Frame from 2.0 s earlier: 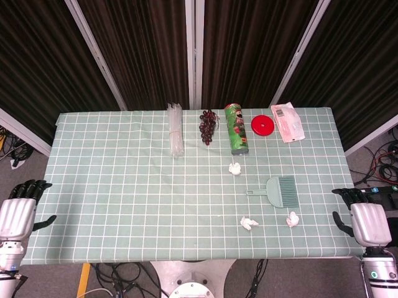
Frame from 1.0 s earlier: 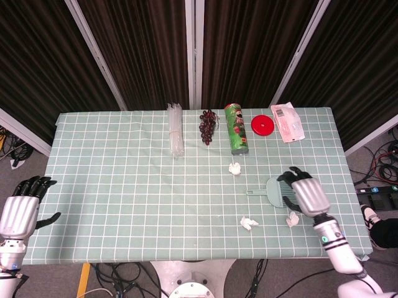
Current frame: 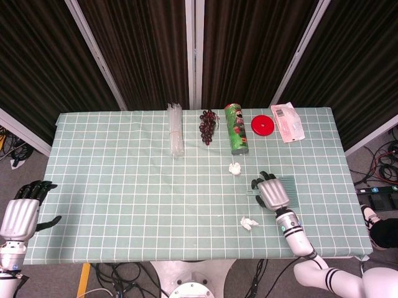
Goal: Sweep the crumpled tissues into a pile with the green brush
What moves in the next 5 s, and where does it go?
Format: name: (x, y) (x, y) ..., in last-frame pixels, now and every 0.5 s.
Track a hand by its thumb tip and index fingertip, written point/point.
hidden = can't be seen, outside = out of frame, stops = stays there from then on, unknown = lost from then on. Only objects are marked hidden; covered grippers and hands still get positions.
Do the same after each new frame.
green brush: (277, 192) (277, 192) (279, 191) (264, 179) (245, 206) (256, 226) (274, 226) (266, 228) (243, 206) (258, 198) (301, 214)
crumpled white tissue: (249, 223) (249, 223) (249, 223) (249, 223) (249, 223) hidden (262, 226) hidden hidden (239, 214) (239, 214)
left robot hand: (60, 217)/(57, 186) (61, 217)/(58, 186) (60, 217)/(57, 186) (60, 216)/(57, 185) (62, 216)/(59, 185) (62, 218)/(59, 185) (63, 219)/(60, 188) (63, 220)/(60, 189) (64, 220)/(62, 189) (66, 219)/(65, 187) (71, 219)/(71, 187)
right robot hand: (257, 197)/(252, 188) (256, 197)/(252, 189) (259, 194)/(254, 186) (246, 179)/(243, 169) (233, 202)/(228, 192) (242, 227)/(236, 219) (260, 228)/(256, 218) (251, 227)/(248, 218) (226, 206)/(223, 197) (247, 196)/(245, 186) (293, 204)/(293, 195)

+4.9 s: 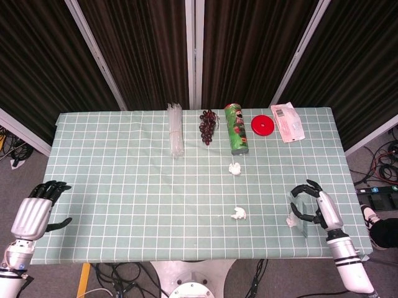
green brush: (300, 214) (307, 215) (270, 203) (248, 188) (239, 172) (226, 168) (222, 173) (228, 180) (233, 177) (225, 176) (231, 190)
crumpled white tissue: (292, 219) (292, 219) (262, 216) (244, 211) (243, 204) stops
right robot hand: (292, 204)/(292, 194) (298, 207)/(298, 197) (259, 199)/(258, 189) (235, 187)/(233, 177) (225, 173)/(222, 163) (209, 168)/(205, 160) (206, 173)/(201, 165) (213, 181)/(208, 173) (217, 178)/(212, 170) (208, 176)/(204, 169) (213, 191)/(208, 184)

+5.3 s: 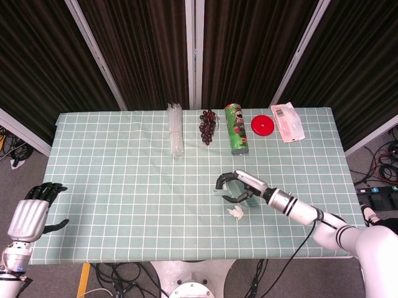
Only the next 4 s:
green brush: (240, 193) (224, 193) (225, 197) (239, 196) (236, 205) (215, 206) (217, 199) (252, 182) (269, 178)
crumpled white tissue: (236, 212) (236, 212) (236, 212) (236, 212) hidden hidden (215, 211) stops
crumpled white tissue: hidden (242, 203) (242, 203) hidden hidden hidden hidden (217, 201) (217, 201)
crumpled white tissue: hidden hidden hidden (220, 203) (220, 203) hidden (202, 200) stops
right robot hand: (223, 196)/(216, 189) (207, 192)/(201, 185) (209, 197)/(203, 189) (224, 199)/(218, 190) (223, 207)/(218, 199) (201, 207)/(197, 199) (204, 202)/(199, 193) (235, 187)/(231, 179) (251, 186)/(247, 179)

